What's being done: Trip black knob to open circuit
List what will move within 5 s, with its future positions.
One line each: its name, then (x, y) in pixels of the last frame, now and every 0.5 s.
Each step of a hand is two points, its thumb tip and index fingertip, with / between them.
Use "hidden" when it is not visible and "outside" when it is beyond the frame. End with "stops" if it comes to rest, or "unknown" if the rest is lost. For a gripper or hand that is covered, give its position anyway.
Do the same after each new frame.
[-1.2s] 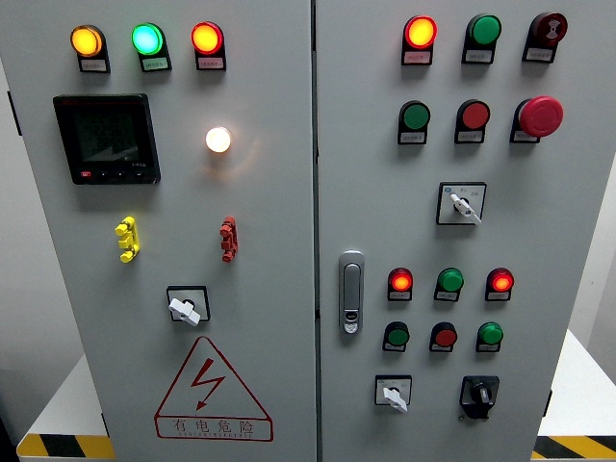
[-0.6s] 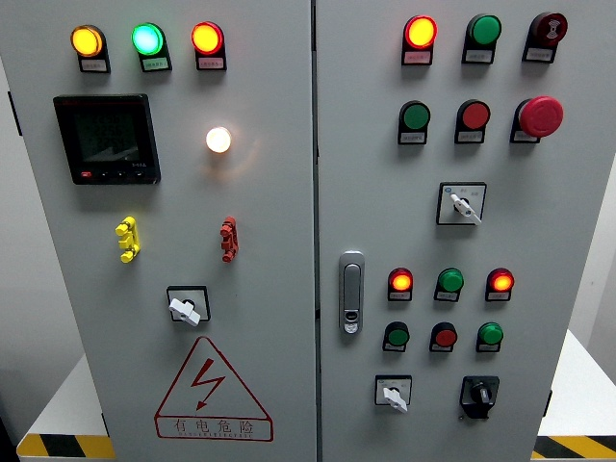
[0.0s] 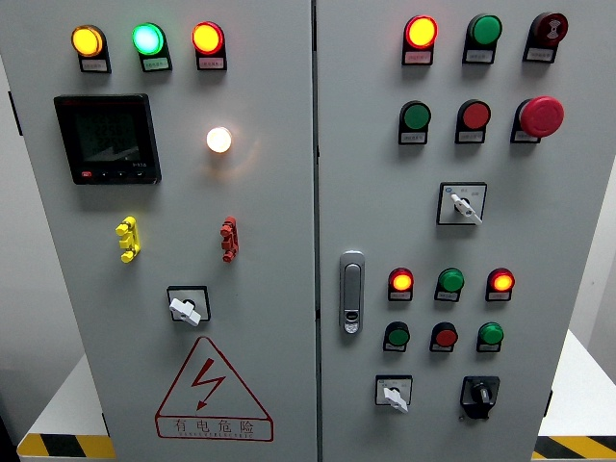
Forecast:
right robot hand: outside outside outside outside outside outside outside (492, 460)/(501, 432) (493, 458)/(502, 419) (494, 451)/(501, 413) (485, 448)/(491, 411)

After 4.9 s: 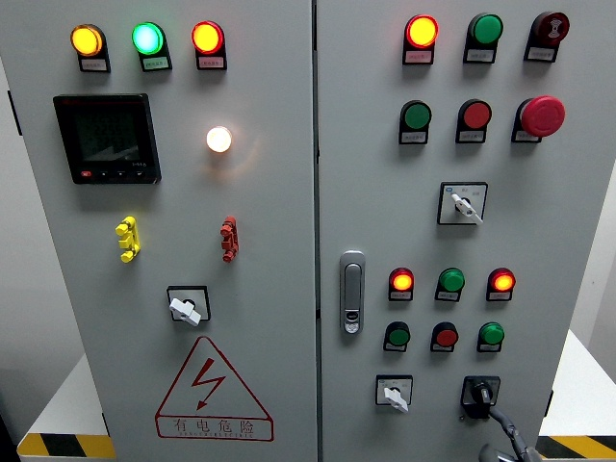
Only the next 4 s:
right robot hand: (486, 448)/(492, 411) (480, 448)/(489, 411) (471, 449)/(482, 412) (464, 446)/(476, 411) (459, 447)/(470, 412) (470, 446)/(480, 411) (485, 448)/(493, 414) (505, 460)/(514, 434) (509, 460)/(518, 440)

